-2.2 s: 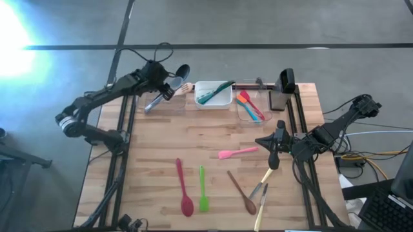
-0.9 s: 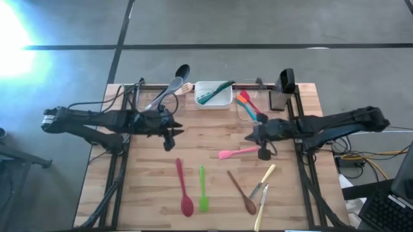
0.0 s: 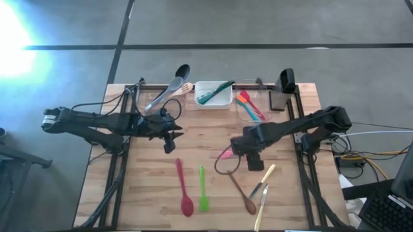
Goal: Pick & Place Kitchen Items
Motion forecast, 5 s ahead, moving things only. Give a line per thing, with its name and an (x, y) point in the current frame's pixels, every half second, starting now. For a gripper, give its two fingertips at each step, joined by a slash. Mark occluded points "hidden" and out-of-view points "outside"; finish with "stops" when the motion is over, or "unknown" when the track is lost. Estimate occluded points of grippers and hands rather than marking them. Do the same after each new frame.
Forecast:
pink silicone spatula: (237, 152) (237, 152) (237, 152) (237, 152) (237, 152) (237, 152) (237, 152) (236, 150) (234, 148) (234, 145) (239, 130)
robot's right gripper: (249, 156)/(248, 149) (251, 170)/(253, 162) (243, 158)/(243, 150) (234, 152)/(232, 146) (231, 151)/(228, 143) (229, 158)/(225, 151) (227, 160)/(222, 153) (225, 157)/(222, 152) (223, 154)/(222, 154) (219, 154)/(219, 154) (221, 137)/(221, 137)

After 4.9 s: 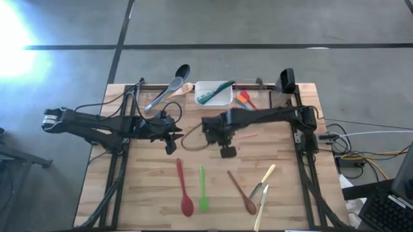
pink silicone spatula: (236, 137) (248, 102) (249, 102) (249, 101) (250, 101) (251, 104) stops
robot's right gripper: (220, 144)/(220, 144) (230, 98)/(230, 98) (240, 78)/(240, 78) (239, 87)/(239, 87) (238, 90)/(239, 89) (241, 93)/(242, 93) (242, 96)/(242, 96) (240, 96)/(242, 95) (245, 94)/(248, 91) (255, 107)/(257, 103) (262, 148)/(263, 144)

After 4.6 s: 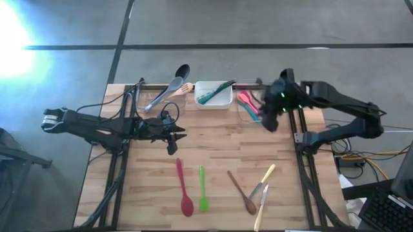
cream-handled knife: (263, 181) (263, 181) (263, 181) (263, 181) (263, 181) (263, 181) (263, 181) (262, 181) (259, 178) (252, 171) (246, 161)
robot's right gripper: (256, 114)/(258, 110) (264, 154)/(264, 149) (272, 165)/(272, 159) (277, 166)/(277, 158) (274, 171)/(273, 161) (265, 176)/(264, 166) (267, 174)/(265, 165) (275, 173)/(272, 164) (272, 175)/(270, 166) (272, 172)/(271, 169) (273, 172)/(273, 169)

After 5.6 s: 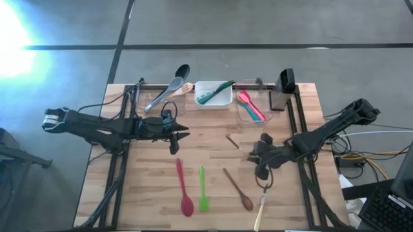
cream-handled knife: (239, 149) (237, 143) (235, 139) (235, 139) (236, 140) (236, 140) (236, 140) (235, 135) (228, 117) (217, 90) (214, 82)
robot's left gripper: (189, 129)/(190, 133) (202, 128)/(202, 133) (216, 129)/(215, 137) (228, 133)/(226, 144) (237, 140)/(231, 150) (240, 143)/(235, 151) (237, 146)/(236, 148) (236, 147)/(235, 149) (230, 122)/(230, 123) (215, 91)/(216, 92) (212, 87)/(212, 88)
robot's right gripper: (248, 159)/(249, 157) (232, 149)/(233, 146) (230, 148)/(230, 145) (230, 151)/(229, 148) (230, 151)/(229, 148) (230, 151)/(229, 148) (230, 152)/(229, 148) (231, 155)/(231, 144) (248, 150)/(252, 143) (252, 142)/(255, 137) (253, 139)/(256, 135)

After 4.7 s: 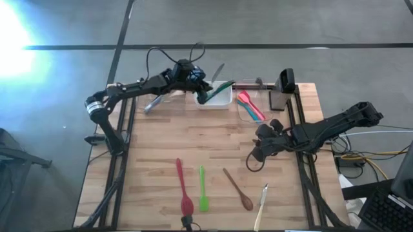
cream-handled knife: (212, 81) (214, 83) (215, 87) (216, 88) (216, 89) (216, 91) stops
robot's left gripper: (211, 86)/(212, 87) (212, 86)/(212, 87) (212, 91)/(213, 92) (213, 90)/(214, 91) (212, 92)/(213, 93) (212, 91)/(214, 94) (210, 85)/(213, 91) (193, 92)/(195, 100) (187, 139)/(184, 148) (185, 178)/(180, 186) (186, 185)/(181, 192)
robot's right gripper: (253, 140)/(256, 136) (253, 138)/(256, 134) (253, 131)/(256, 127) (251, 129)/(254, 125) stops

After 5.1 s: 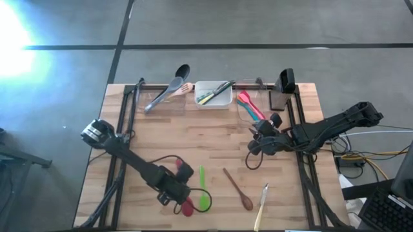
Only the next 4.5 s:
dark red spoon: (184, 189) (184, 189) (185, 189) (185, 189) (182, 192) (183, 193) (188, 187) (193, 150) (185, 102) (177, 85)
robot's left gripper: (186, 184)/(181, 191) (185, 180)/(180, 187) (181, 184)/(177, 187) (180, 186)/(178, 187) (177, 194)/(176, 195) (180, 190)/(179, 192) (185, 184)/(184, 186) (191, 152)/(190, 154) (181, 101)/(182, 103) (174, 85)/(175, 86)

